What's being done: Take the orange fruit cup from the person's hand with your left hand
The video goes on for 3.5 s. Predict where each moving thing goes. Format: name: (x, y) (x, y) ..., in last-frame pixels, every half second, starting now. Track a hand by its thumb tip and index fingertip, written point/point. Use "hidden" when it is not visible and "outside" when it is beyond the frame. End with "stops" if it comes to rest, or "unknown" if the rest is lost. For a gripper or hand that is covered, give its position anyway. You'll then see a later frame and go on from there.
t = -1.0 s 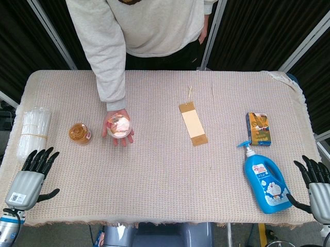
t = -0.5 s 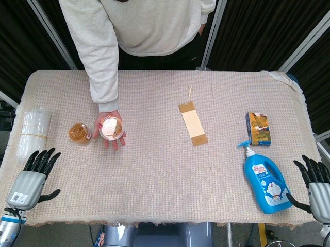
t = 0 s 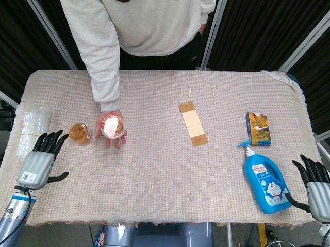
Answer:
orange fruit cup: (113, 127) (112, 127) (112, 128) (115, 129) (119, 130) (115, 138) (97, 163) (100, 167)
left robot hand: (69, 173)/(68, 135) (90, 148)/(93, 113) (107, 143)/(109, 112) (114, 143)/(116, 115) (118, 143)/(121, 116) (113, 152)/(118, 123) (94, 177)/(101, 149) (97, 180)/(105, 150)
human hand (as seen in image) on the left: (96, 137)/(108, 147) (97, 137)/(108, 147) (97, 138)/(107, 149) (99, 140)/(109, 151) (102, 141)/(112, 153) (100, 141)/(112, 152) (97, 140)/(111, 151) (97, 138)/(111, 149)

